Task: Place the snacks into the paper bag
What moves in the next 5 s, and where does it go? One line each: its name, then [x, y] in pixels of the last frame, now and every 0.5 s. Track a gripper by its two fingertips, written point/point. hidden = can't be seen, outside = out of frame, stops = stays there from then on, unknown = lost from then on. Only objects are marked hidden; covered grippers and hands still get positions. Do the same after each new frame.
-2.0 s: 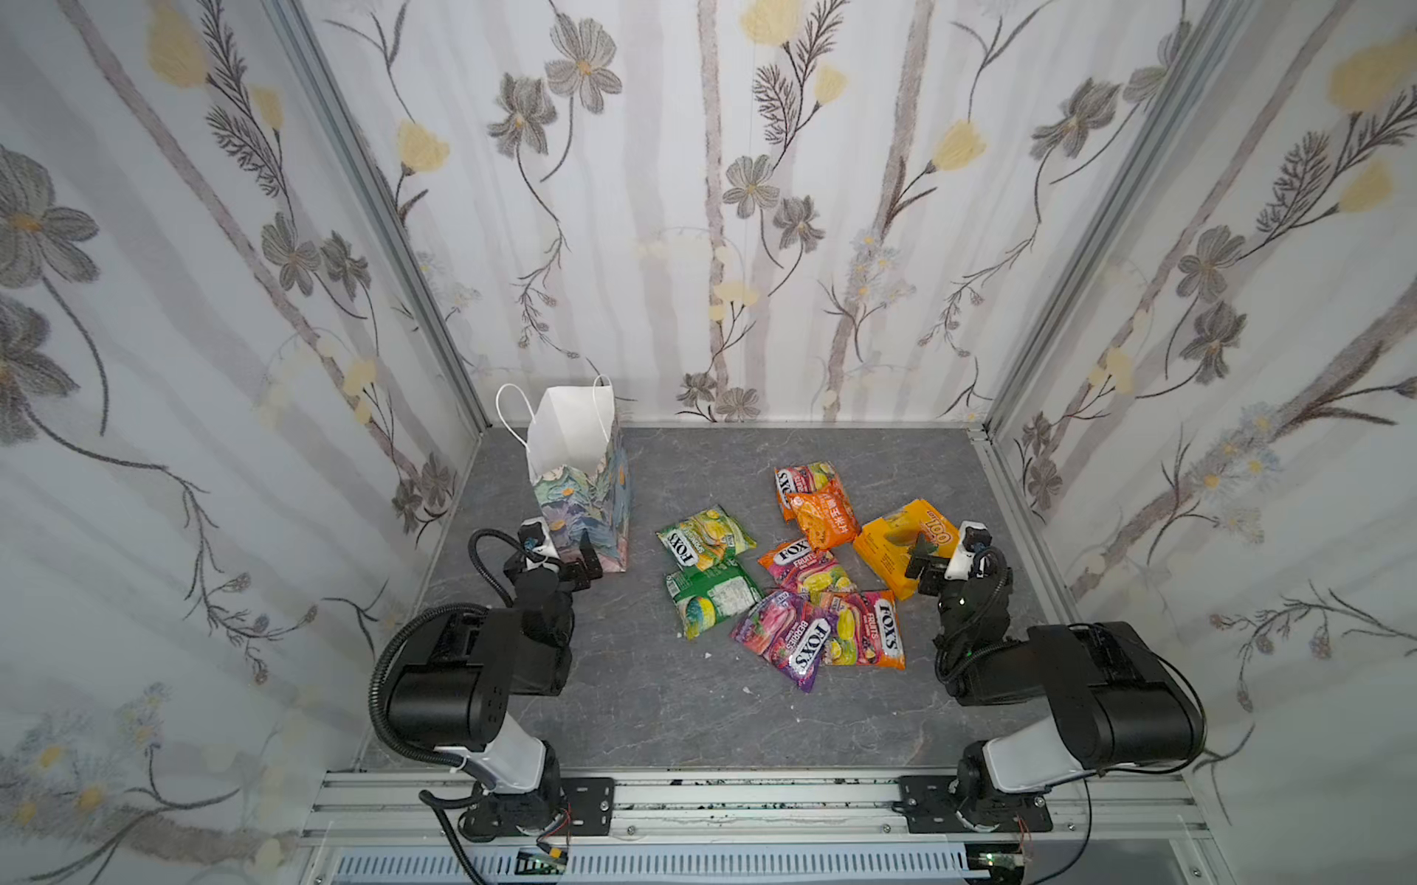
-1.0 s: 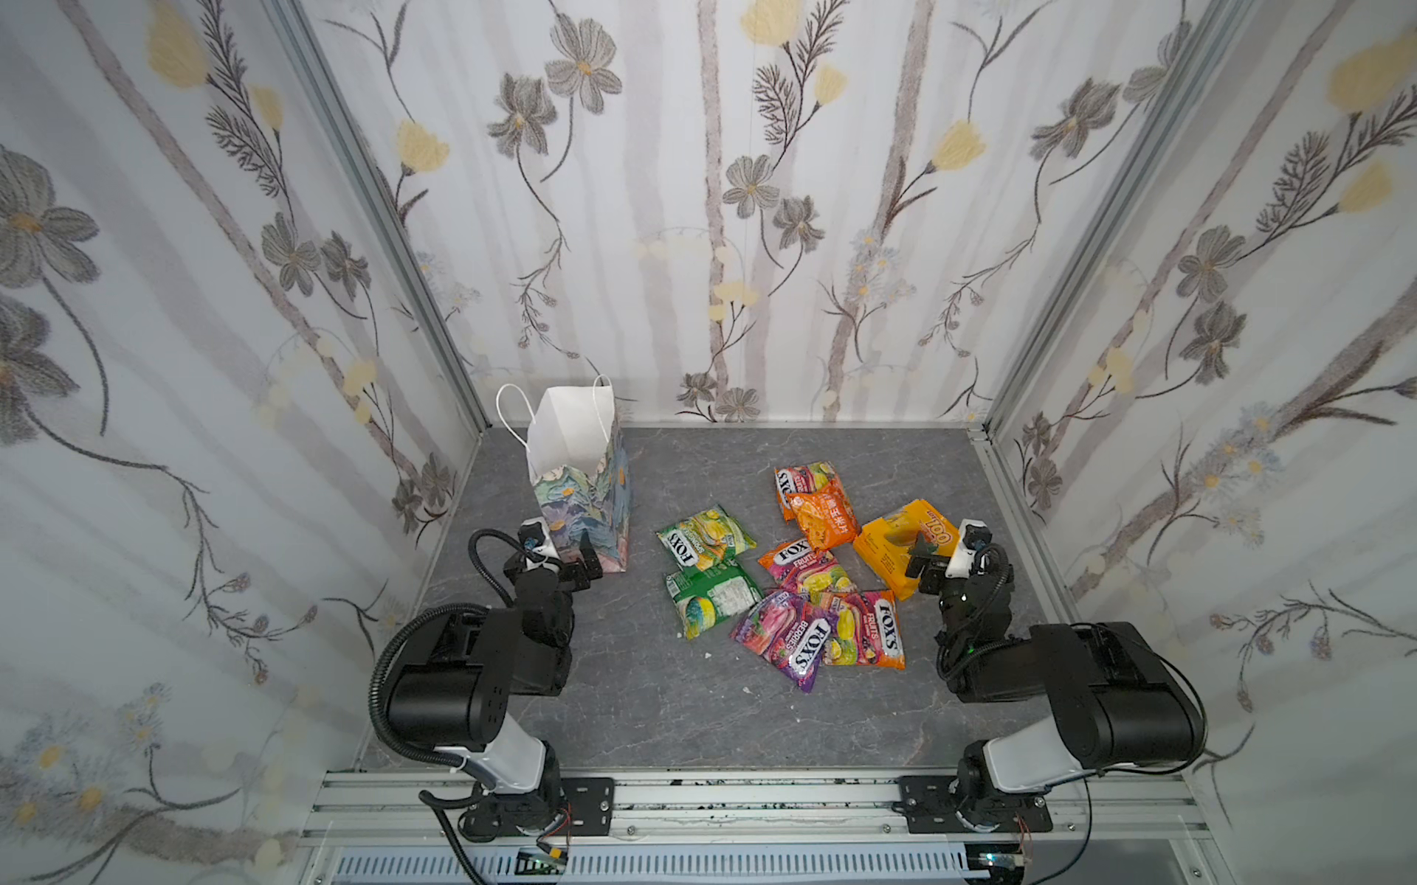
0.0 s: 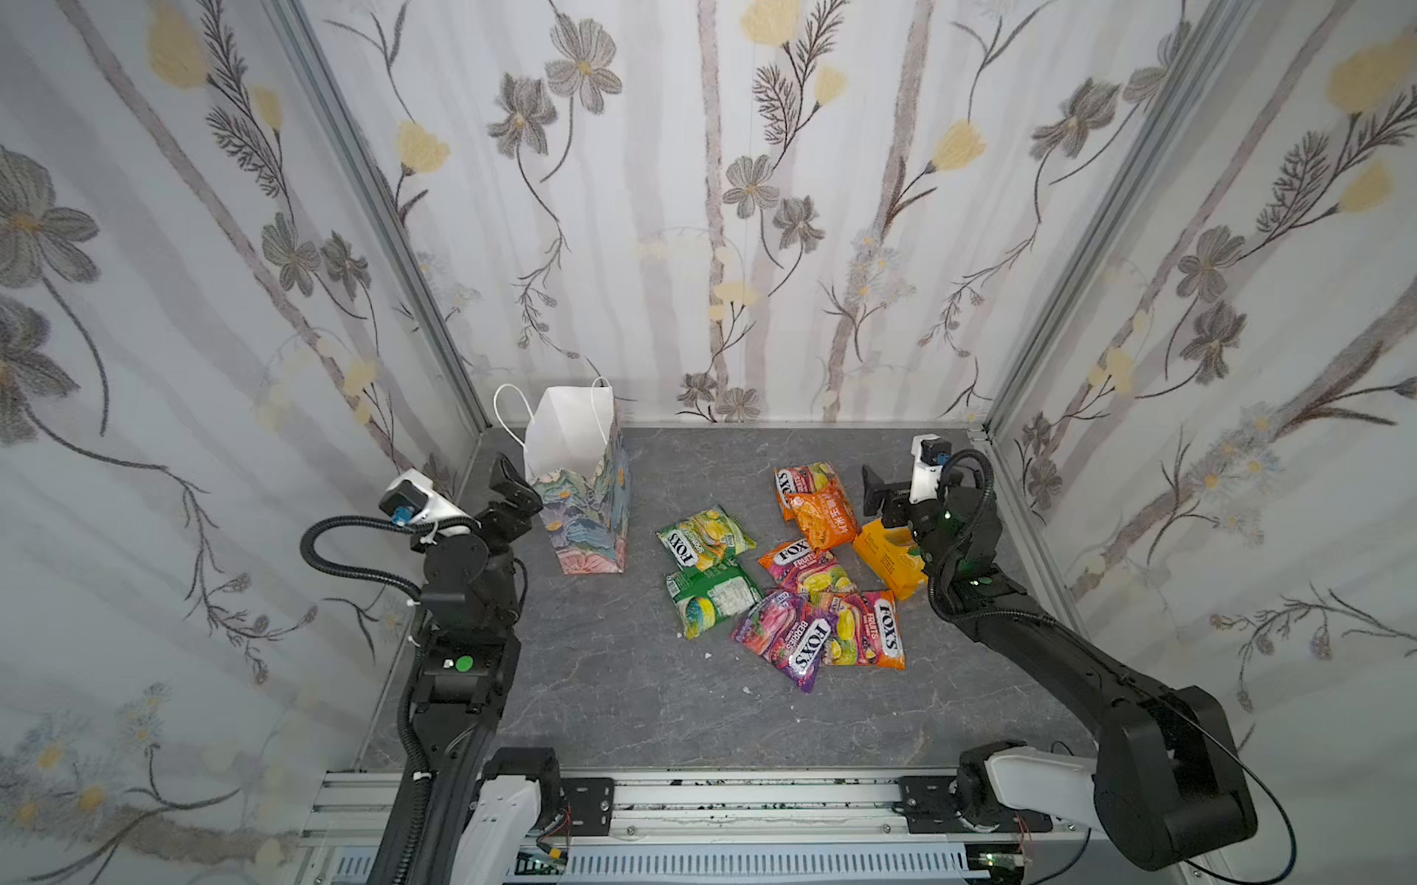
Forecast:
floral paper bag: [578, 480] [578, 480] [578, 480] [578, 480] [580, 480] [581, 480] [586, 483] [596, 489] [604, 504] [593, 516] [590, 516]
robot's left gripper: [443, 497]/[498, 459] [421, 372]/[489, 341] [435, 402]/[494, 377] [471, 411]/[524, 392] [486, 423]/[533, 408] [507, 421]/[520, 417] [529, 421]/[530, 421] [549, 448]/[550, 448] [564, 469]/[565, 469] [556, 495]/[556, 495] [488, 489]/[544, 469]
robot's right gripper: [864, 468]/[920, 460] [841, 470]/[892, 455] [833, 489]/[877, 470] [828, 496]/[870, 475] [828, 494]/[868, 475] [833, 490]/[870, 474] [832, 489]/[870, 473] [818, 486]/[855, 467] [797, 481]/[834, 458] [767, 494]/[802, 467] [687, 453]/[722, 423]

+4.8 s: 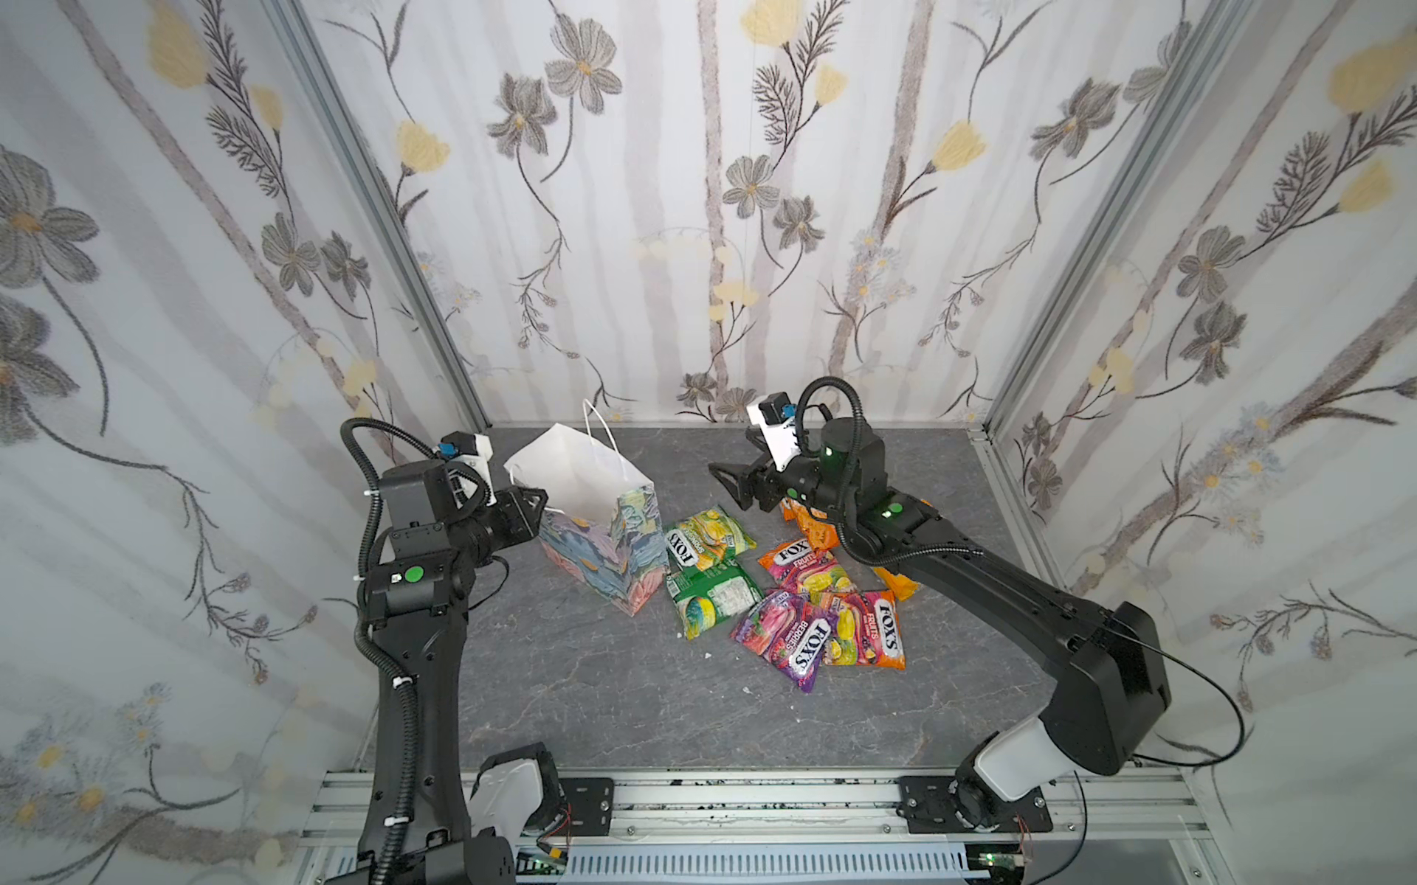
floral paper bag: [589, 516] [591, 516] [589, 516] [591, 510] [595, 504] [603, 509] [605, 545] [598, 559] [585, 544] stops
robot's left gripper: [533, 498]/[545, 494] [478, 494]/[536, 469] [504, 507]/[557, 482] [521, 503]/[567, 482] [531, 492]/[549, 484] [492, 471]/[529, 457] [490, 455]/[524, 444] [481, 431]/[524, 420] [354, 491]/[428, 454] [442, 501]/[502, 474] [475, 497]/[533, 476]
robot's right gripper: [710, 467]/[744, 437] [651, 438]/[686, 405] [587, 433]/[621, 396] [599, 416]/[599, 415] [597, 419]/[598, 419] [614, 442]/[615, 441] [583, 419]/[583, 419] [572, 463]/[572, 462] [573, 446]/[574, 445] [602, 476]/[602, 476] [604, 477]/[604, 477]

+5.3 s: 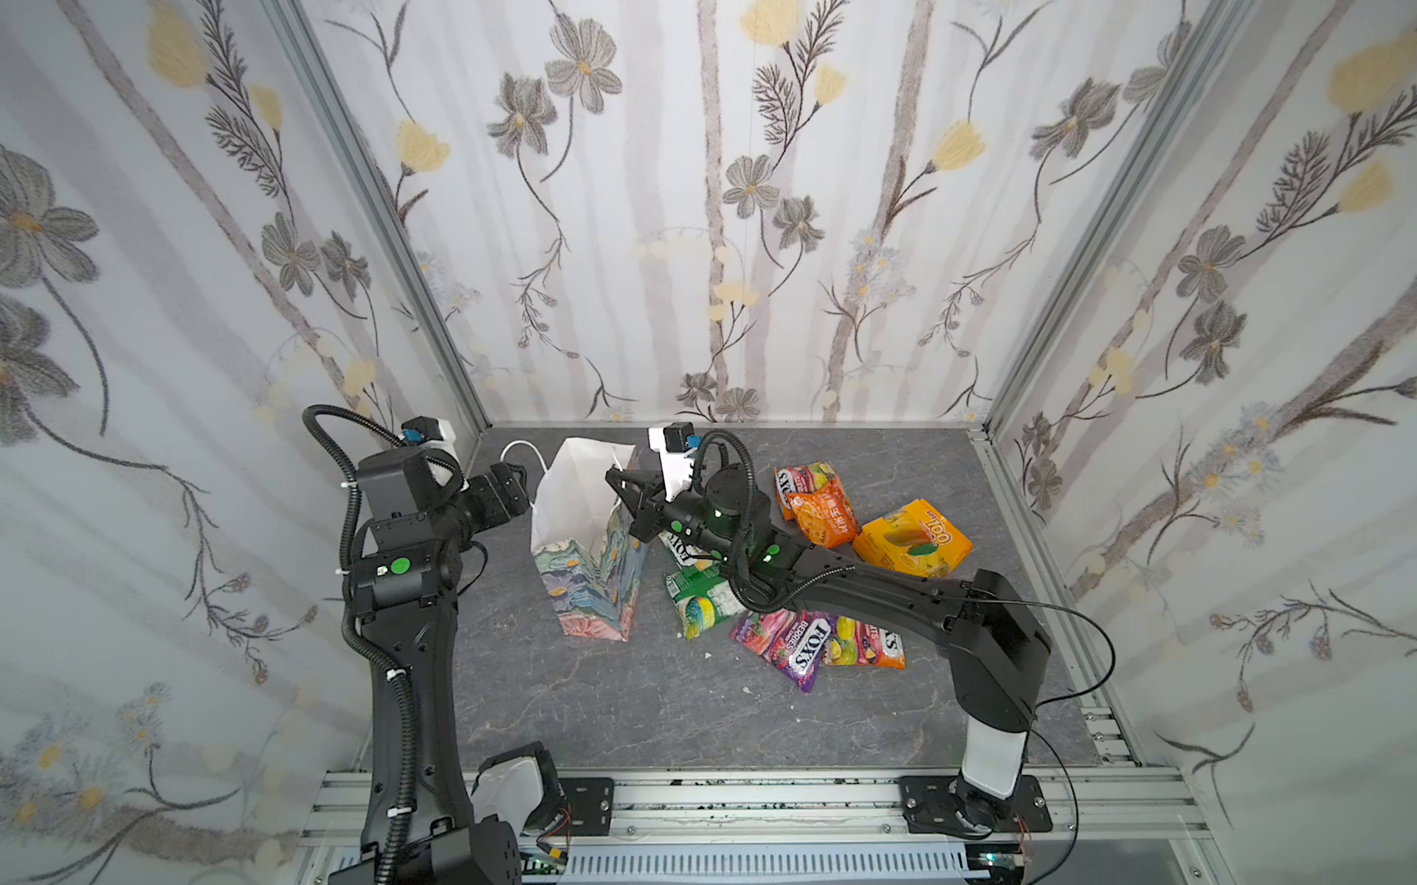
green Fox's candy packet: [706, 540] [706, 540] [706, 540] [706, 540] [706, 540] [706, 540] [706, 540] [704, 540] [708, 529] [724, 496] [728, 445]
robot's left gripper: [476, 489]/[524, 472] [515, 471]/[537, 465] [532, 468]/[532, 468] [531, 465]/[531, 465] [528, 467]/[528, 467] [526, 466]/[526, 466] [528, 466]/[528, 466] [527, 468]/[527, 468] [531, 467]/[531, 467] [538, 465]/[538, 465] [544, 464]/[544, 464]
robot's right gripper: [607, 477]/[607, 477] [608, 473]/[608, 473] [605, 484]/[631, 465] [690, 497]/[723, 471] [739, 523]/[768, 514] [735, 529]/[761, 522] [730, 539]/[755, 531] [731, 544]/[743, 540] [737, 527]/[737, 527] [740, 489]/[740, 489] [743, 442]/[743, 442]

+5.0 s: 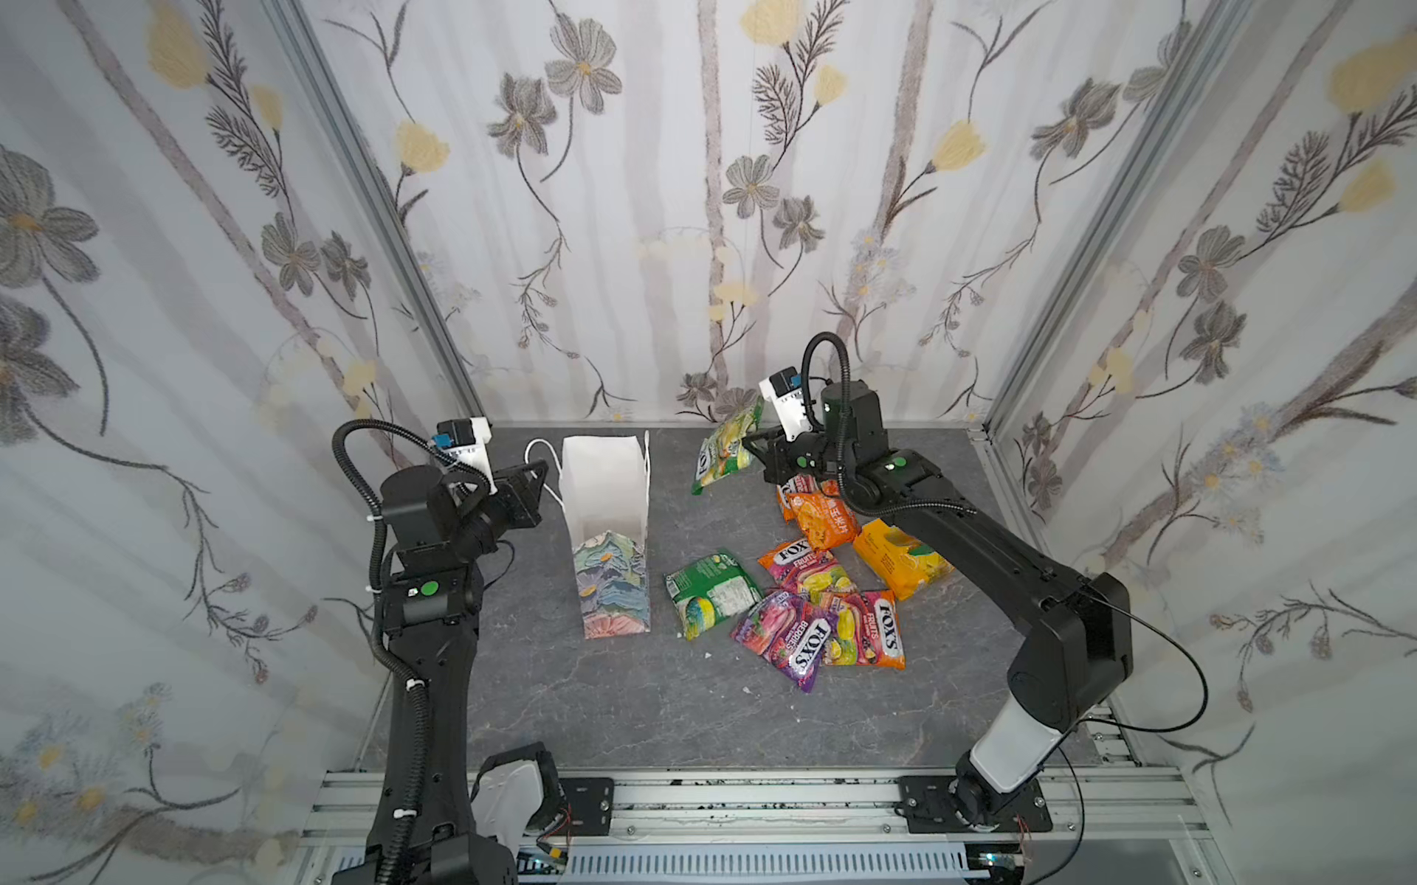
green Fox's candy packet: [728, 445] [714, 404] [682, 382] [637, 421] [621, 476] [618, 489] hidden hidden hidden hidden hidden
robot's right gripper: [743, 442]/[743, 442] [733, 393]/[733, 392] [699, 359]/[699, 359] [638, 410]/[639, 409] [617, 459]/[618, 458] [615, 460]/[615, 459] [600, 478]/[606, 468] [593, 474]/[604, 454] [609, 469]/[620, 449] [735, 445]/[754, 429] [753, 500]/[771, 487]

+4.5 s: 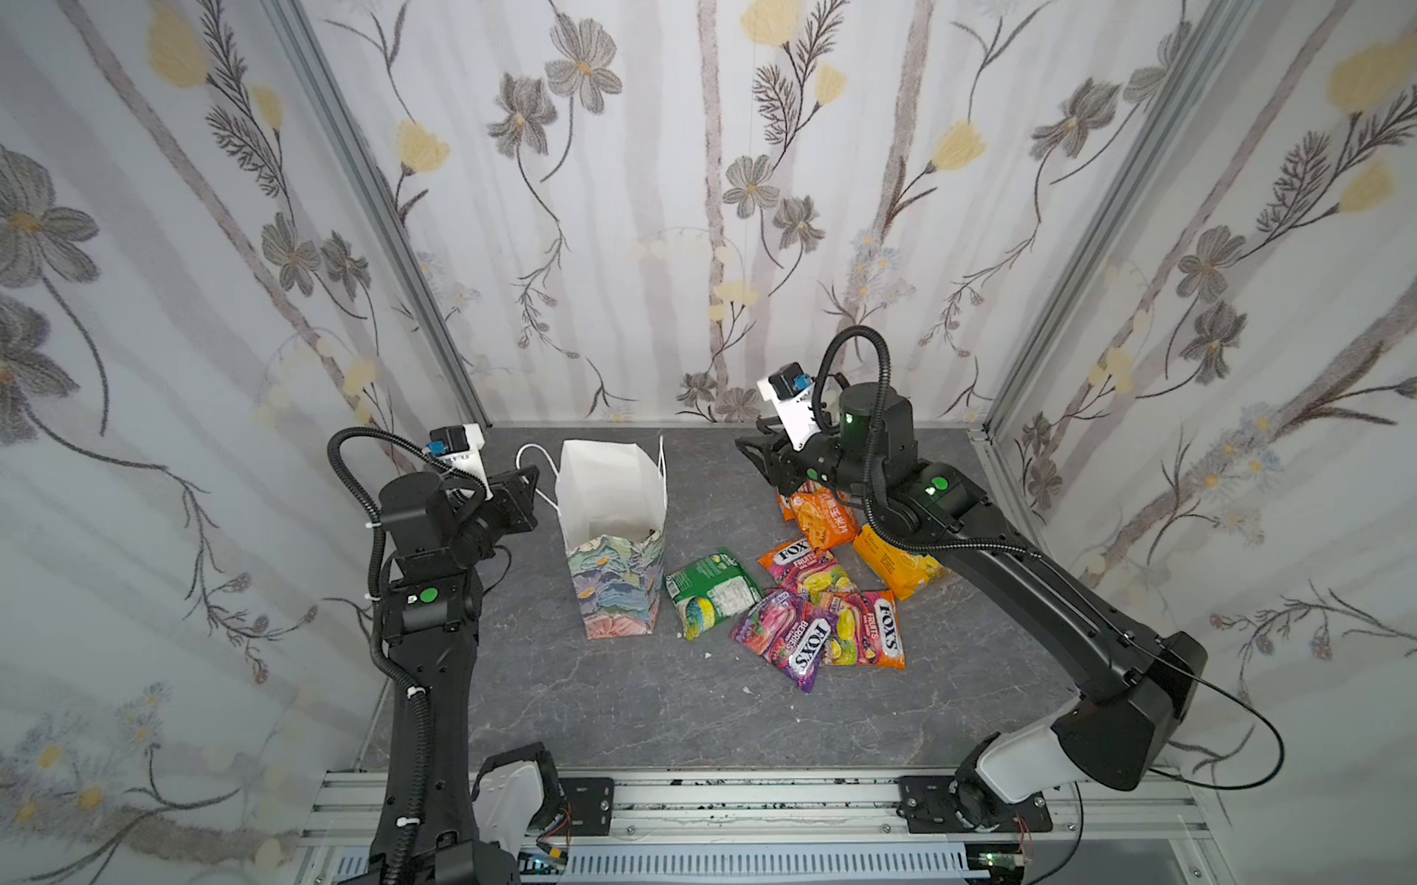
robot's right gripper: [735, 445]/[754, 429] [753, 500]/[771, 487] [740, 539]/[758, 527] [732, 557]/[749, 544] [732, 573]/[750, 560] [730, 572]/[747, 559] [727, 572]/[743, 561] [729, 570]/[738, 564] [733, 563]/[733, 563] [733, 547]/[733, 547] [736, 533]/[737, 533]

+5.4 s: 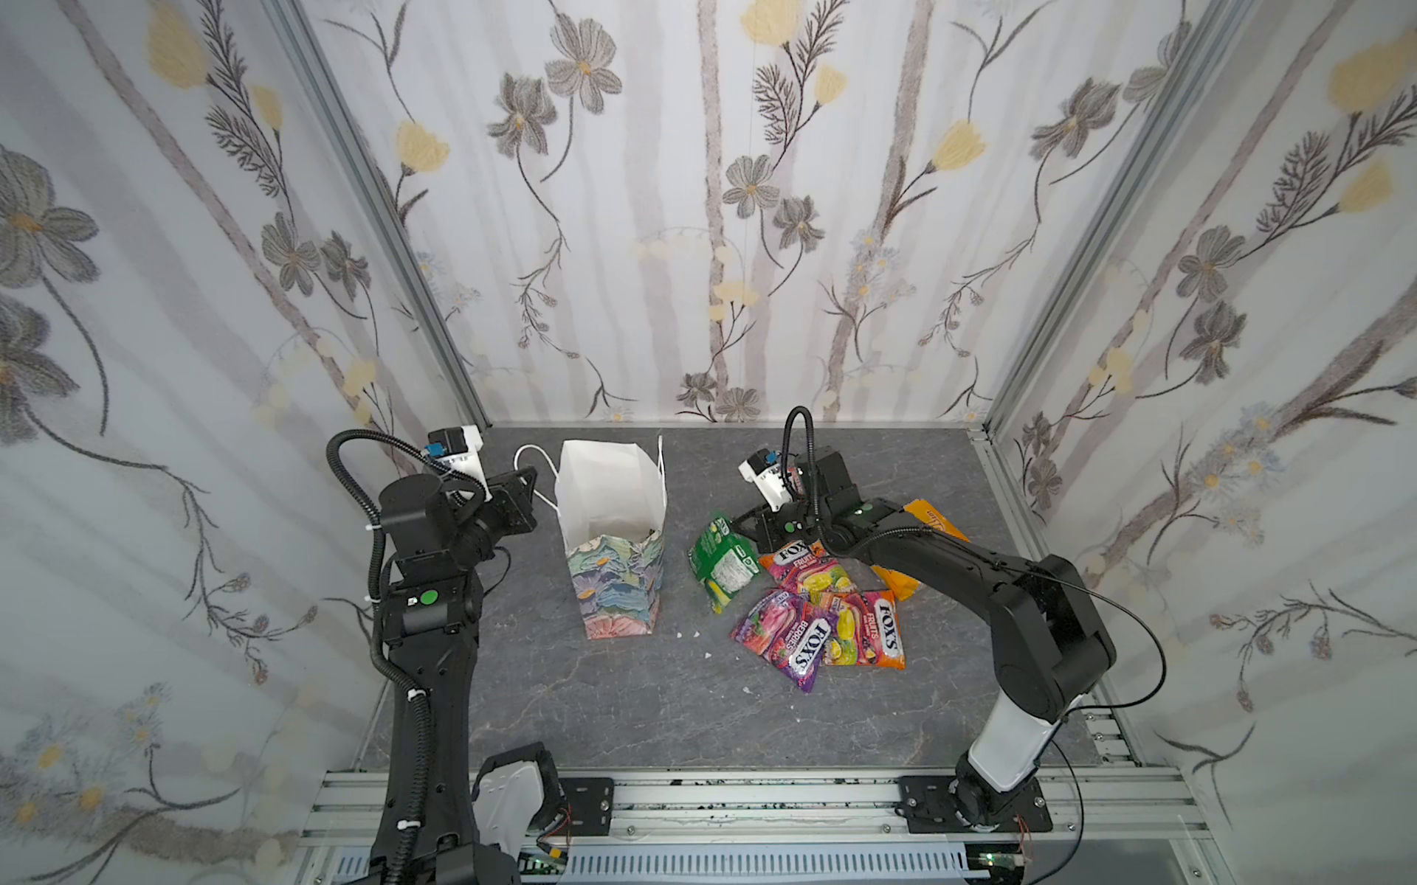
green Fox's candy packet: [724, 562] [730, 533] [736, 495] [731, 445] [708, 418] [710, 486] [722, 586] stops
robot's right gripper: [733, 527]/[733, 527] [738, 507]/[738, 506] [740, 468]/[740, 467] [739, 417]/[739, 417] [716, 384]/[716, 383] [696, 359]/[696, 359] [693, 313]/[694, 312] [735, 485]/[759, 469] [729, 550]/[755, 530] [720, 549]/[746, 534] [712, 550]/[738, 536]

